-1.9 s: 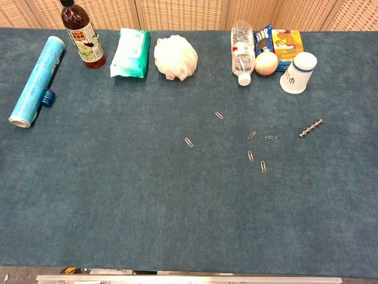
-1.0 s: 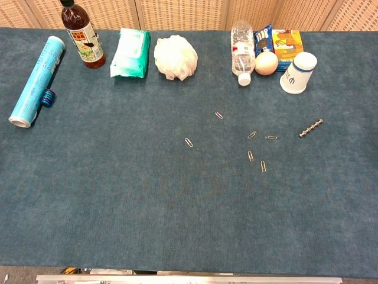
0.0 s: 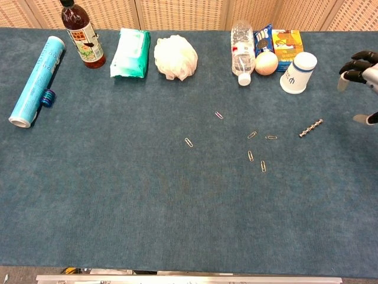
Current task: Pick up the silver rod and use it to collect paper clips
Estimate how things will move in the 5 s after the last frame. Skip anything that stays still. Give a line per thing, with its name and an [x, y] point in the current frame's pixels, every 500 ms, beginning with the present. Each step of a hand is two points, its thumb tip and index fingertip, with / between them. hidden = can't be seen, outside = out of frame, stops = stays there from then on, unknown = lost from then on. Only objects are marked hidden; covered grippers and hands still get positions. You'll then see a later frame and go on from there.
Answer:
silver and black robot hand: [354, 118]/[341, 90] [335, 126]/[324, 108] [325, 133]/[314, 118] [319, 138]/[308, 122] [314, 142]/[304, 126] [308, 138]/[301, 126] [308, 138]/[303, 127] [306, 138]/[300, 129] [304, 137]/[299, 130] [303, 137]/[299, 130] [304, 137]/[302, 131]

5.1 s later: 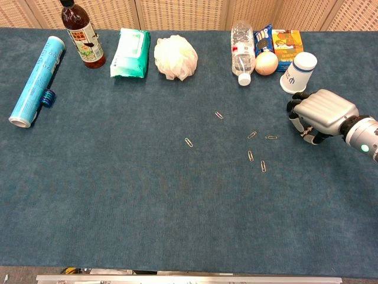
silver beaded rod: [311, 127] [309, 124] [304, 126] [296, 127] [286, 133] [273, 133] [264, 134] [260, 143] [260, 150] [263, 153] [267, 158]
silver paper clip: [271, 137] [271, 137] [271, 137] [271, 137] [270, 135] [261, 133] [252, 136] [247, 146] [245, 150] [247, 154] [252, 159]
silver paper clip: [252, 135] [252, 135] [252, 135] [252, 135] [252, 135] [252, 135] [252, 137] [247, 147] [245, 150] [247, 154] [252, 159]
silver paper clip: [250, 156] [250, 156] [250, 156] [250, 156] [250, 156] [250, 156] [250, 156] [250, 156] [251, 156] [251, 157] [256, 162]
silver and black robot hand: [304, 137]/[302, 131] [307, 132]/[305, 125] [305, 131]/[305, 124] [301, 132]/[300, 125] [292, 137]/[290, 130] [280, 138]/[277, 131] [269, 138]/[266, 131] [266, 145]/[263, 139] [268, 154]/[266, 147] [271, 157]/[269, 150] [276, 162]/[275, 156]

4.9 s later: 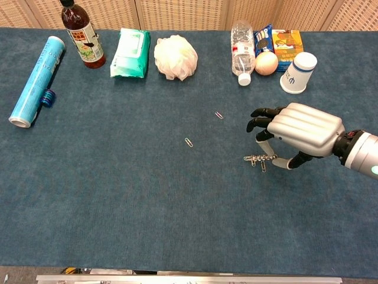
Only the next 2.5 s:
silver beaded rod: [265, 157] [278, 162] [278, 160] [282, 153] [293, 133] [298, 129]
silver paper clip: [249, 158] [262, 162] [261, 160] [265, 153] [278, 132] [284, 127]
silver paper clip: [249, 159] [262, 163] [261, 161] [265, 153] [278, 132] [284, 127]
silver paper clip: [253, 161] [266, 166] [266, 165] [269, 158] [281, 138] [287, 134]
silver paper clip: [263, 166] [263, 166] [265, 166] [269, 159] [281, 138] [287, 134]
silver and black robot hand: [273, 162]/[272, 155] [287, 166]/[286, 159] [287, 164]/[286, 158] [290, 157]/[290, 150] [301, 138]/[301, 131] [306, 133]/[298, 119]

